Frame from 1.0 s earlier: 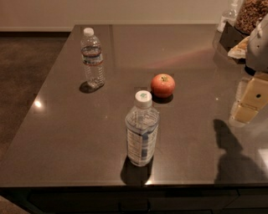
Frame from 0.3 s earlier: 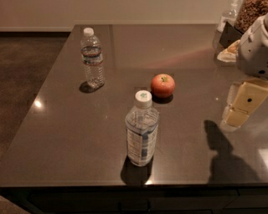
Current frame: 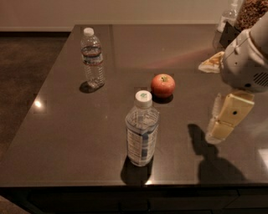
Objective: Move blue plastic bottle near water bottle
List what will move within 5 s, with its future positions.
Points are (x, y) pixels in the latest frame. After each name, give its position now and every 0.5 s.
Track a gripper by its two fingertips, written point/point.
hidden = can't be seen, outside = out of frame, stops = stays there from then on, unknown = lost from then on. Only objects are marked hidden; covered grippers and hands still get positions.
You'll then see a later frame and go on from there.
clear plastic bottle with blue and white label: (142, 131) (142, 131) (142, 131) (142, 131) (142, 131) (137, 120) (131, 109) (124, 92) (116, 80) (108, 71) (103, 68)
robot gripper: (211, 140)/(200, 68) (193, 152)/(181, 76) (170, 161)/(162, 84) (154, 158)/(150, 90) (137, 143)/(143, 102) (131, 129)/(137, 92) (124, 116)/(131, 82) (115, 96)/(124, 67) (106, 83)/(116, 59) (97, 72)/(108, 51) (92, 69)/(103, 49)

